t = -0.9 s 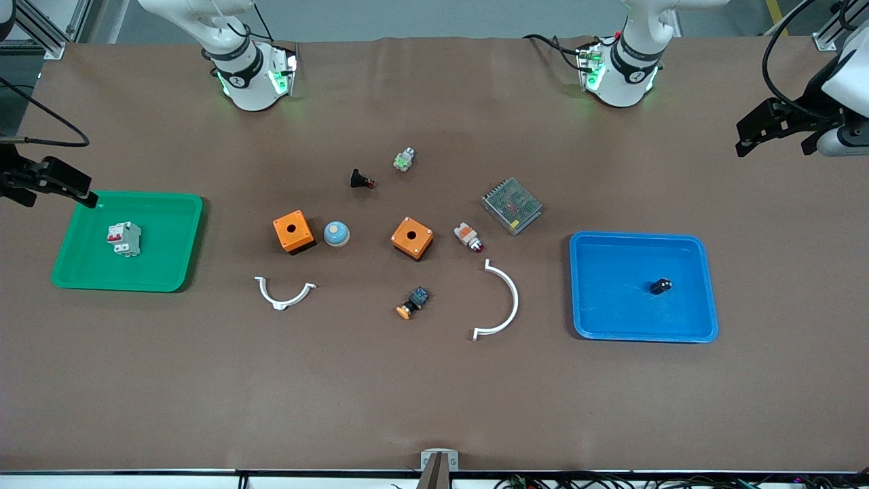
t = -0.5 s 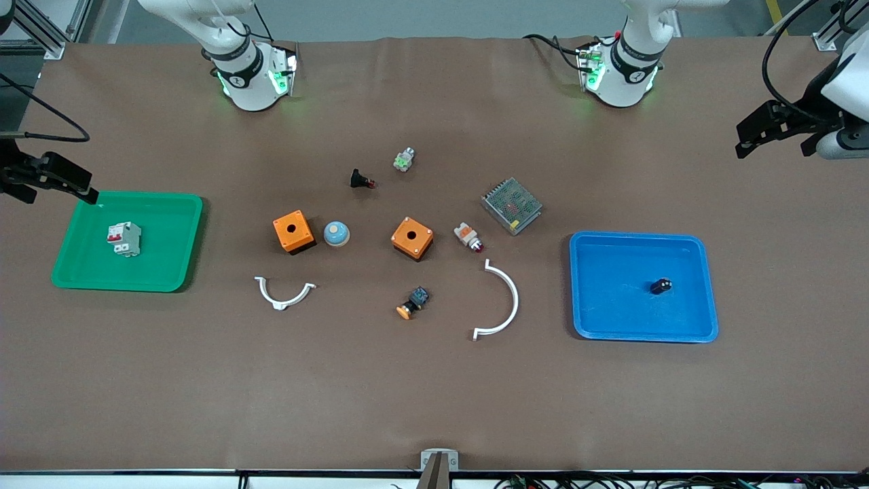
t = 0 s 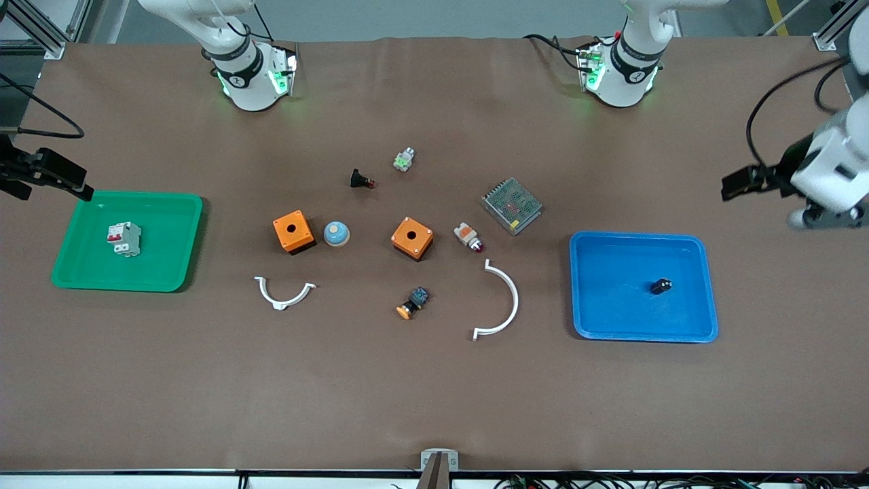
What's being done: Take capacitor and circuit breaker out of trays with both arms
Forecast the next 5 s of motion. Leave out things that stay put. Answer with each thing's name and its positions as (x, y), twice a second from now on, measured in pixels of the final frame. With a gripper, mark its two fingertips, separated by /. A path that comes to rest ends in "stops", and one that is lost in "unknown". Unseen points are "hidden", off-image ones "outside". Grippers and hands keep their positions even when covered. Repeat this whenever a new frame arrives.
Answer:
small black capacitor: (660, 287) (660, 287) (660, 287) (659, 286) (659, 284) (641, 280) (581, 277) (505, 276) (482, 286) (465, 294) (469, 296)
robot's left gripper: (725, 198)/(778, 194) (679, 260)/(720, 256) (658, 274)/(686, 271) (652, 287)/(675, 285) (653, 288)/(666, 287) (646, 287)/(660, 286) (570, 280)/(584, 277) (507, 278)/(520, 274) (477, 291)/(489, 286) (464, 298)/(477, 293) (466, 311)/(495, 300)
robot's right gripper: (31, 195)/(88, 196) (54, 215)/(107, 216) (82, 254)/(128, 258) (88, 283)/(131, 288) (98, 290)/(138, 294) (66, 275)/(105, 275) (95, 249)/(129, 247) (90, 248)/(126, 240) (98, 238)/(132, 230) (107, 239)/(128, 234) (110, 246)/(125, 242)

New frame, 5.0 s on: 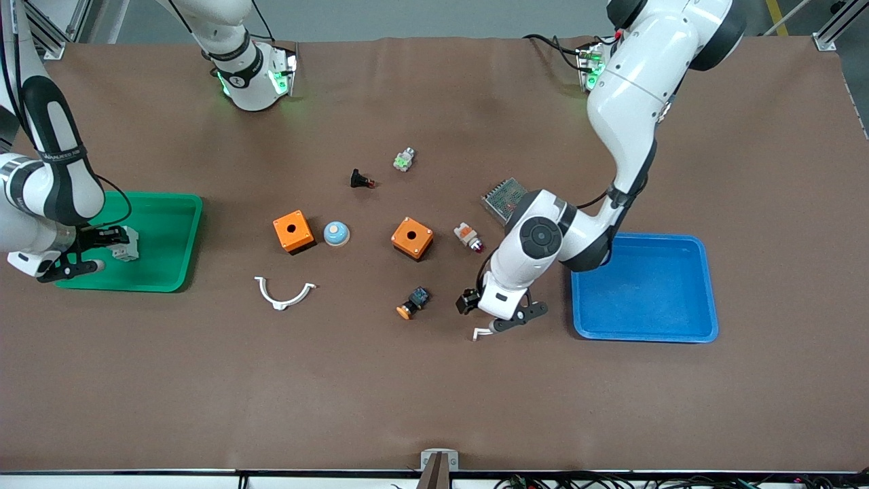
white circuit breaker: (122, 243) (157, 279) (199, 304) (259, 296) (318, 289) (342, 287) (351, 287) stops
robot's left gripper: (465, 310)/(493, 300) (531, 312)/(568, 296) (647, 282)/(694, 273) (713, 240)/(767, 231) (729, 210)/(785, 204) (739, 183)/(797, 176) (755, 158)/(815, 150) (749, 151)/(808, 145) (742, 158)/(800, 153) (737, 161)/(794, 156) (736, 161)/(794, 157)
robot's right gripper: (111, 244)/(125, 240) (115, 290)/(133, 283) (217, 298)/(236, 293) (295, 285)/(313, 285) (321, 279)/(337, 281) (338, 278)/(353, 280) (341, 282)/(358, 285) (301, 287)/(341, 296) (115, 281)/(167, 288) (52, 208)/(110, 210) (48, 190)/(105, 191)

